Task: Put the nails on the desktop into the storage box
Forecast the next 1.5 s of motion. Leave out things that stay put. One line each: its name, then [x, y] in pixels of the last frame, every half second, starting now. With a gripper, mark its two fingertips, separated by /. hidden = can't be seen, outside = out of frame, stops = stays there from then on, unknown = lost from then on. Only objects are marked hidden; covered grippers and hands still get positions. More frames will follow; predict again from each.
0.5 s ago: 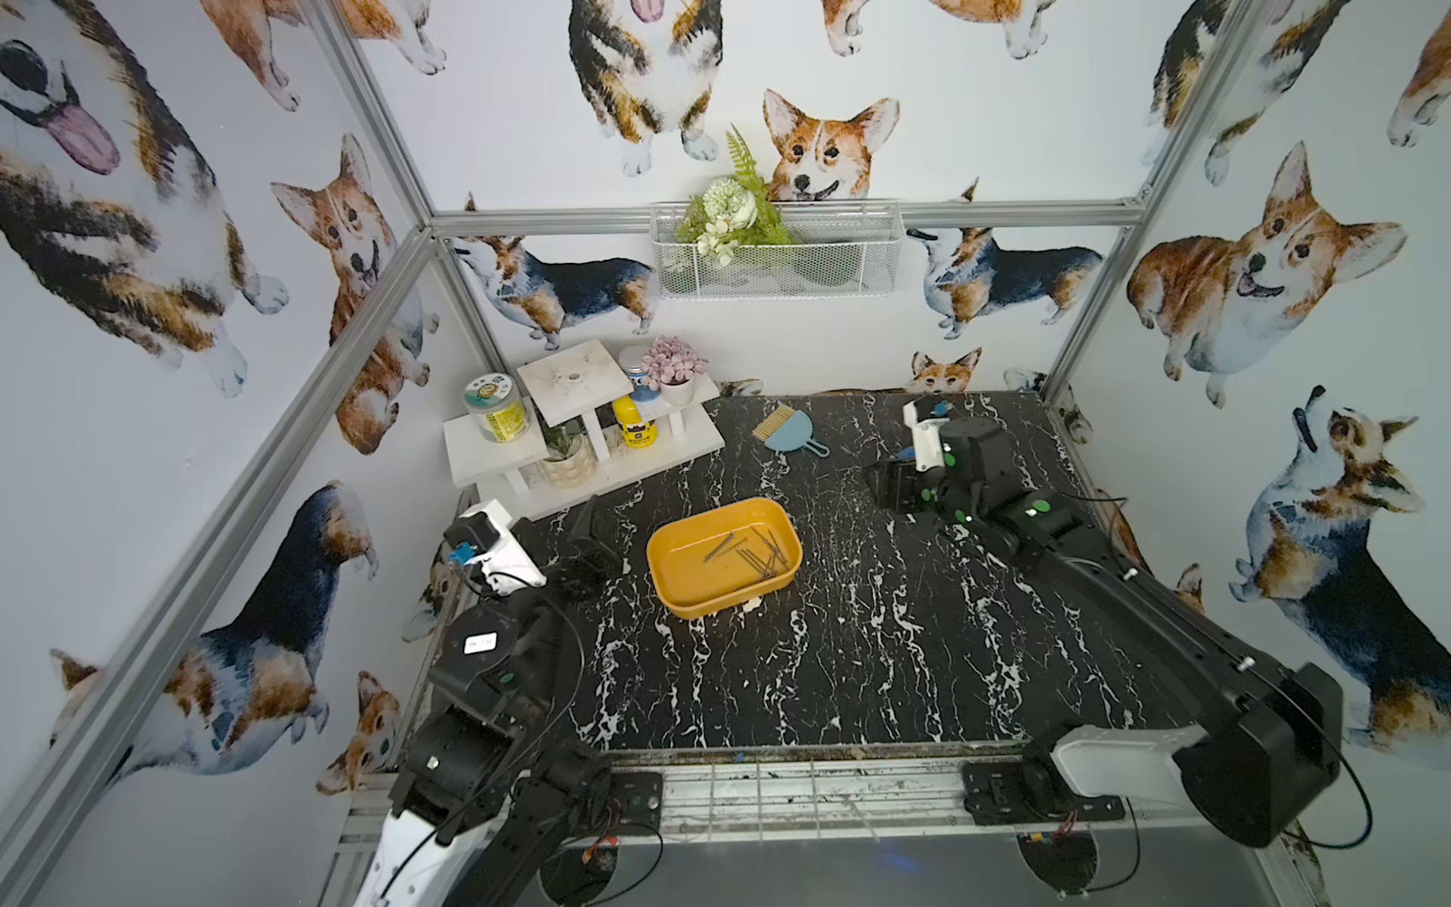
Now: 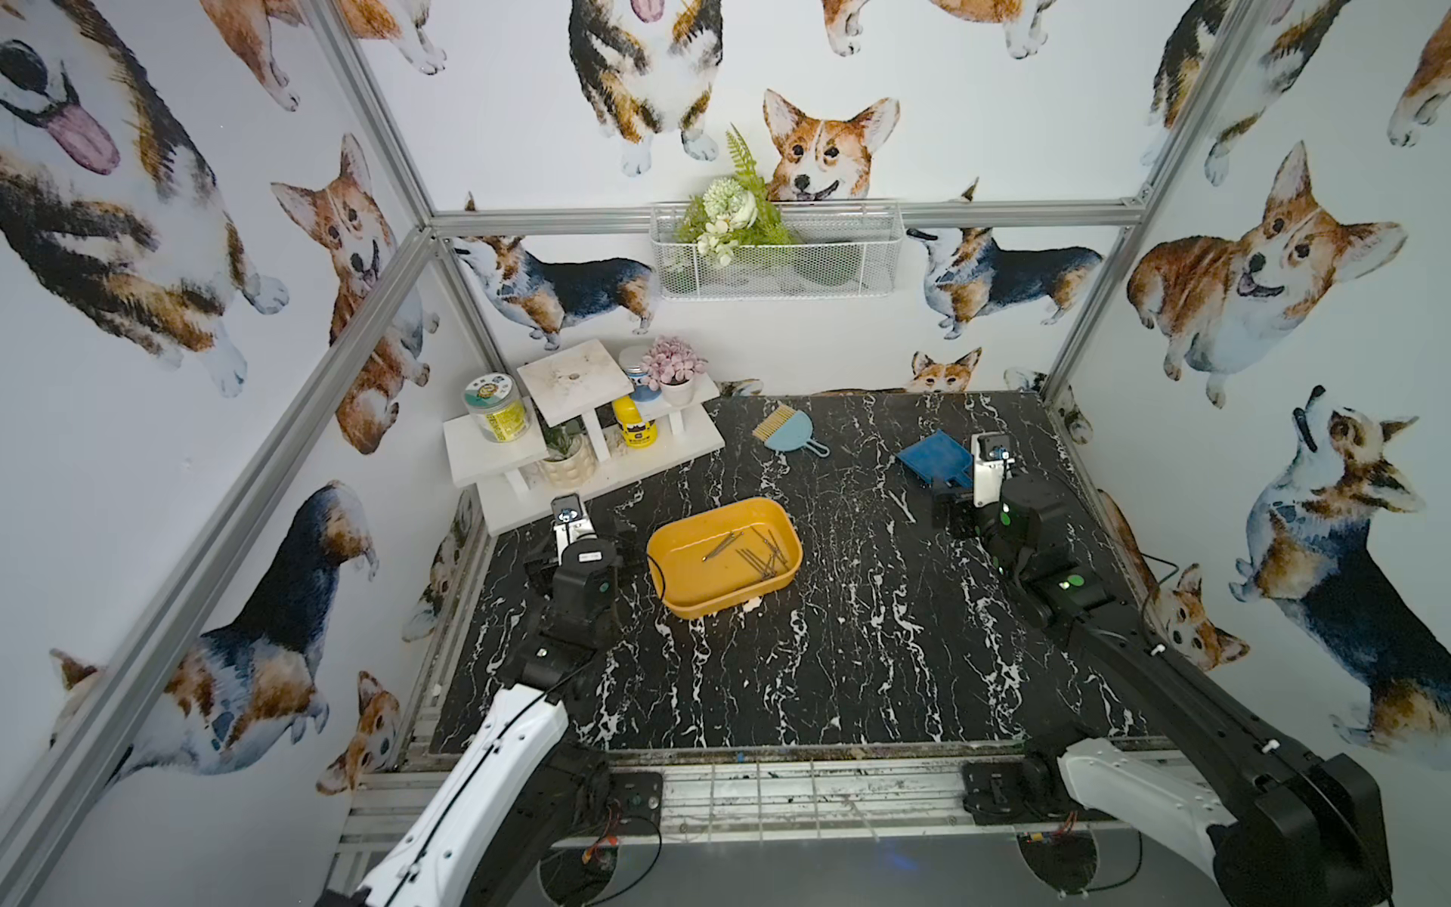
left gripper: [567, 562]/[596, 560] [574, 582]/[600, 580] [578, 594]/[603, 592] [578, 594]/[603, 592]
right gripper: [950, 506]/[968, 501] [968, 558]/[989, 556] [978, 588]/[1001, 590] [977, 585]/[1000, 590]

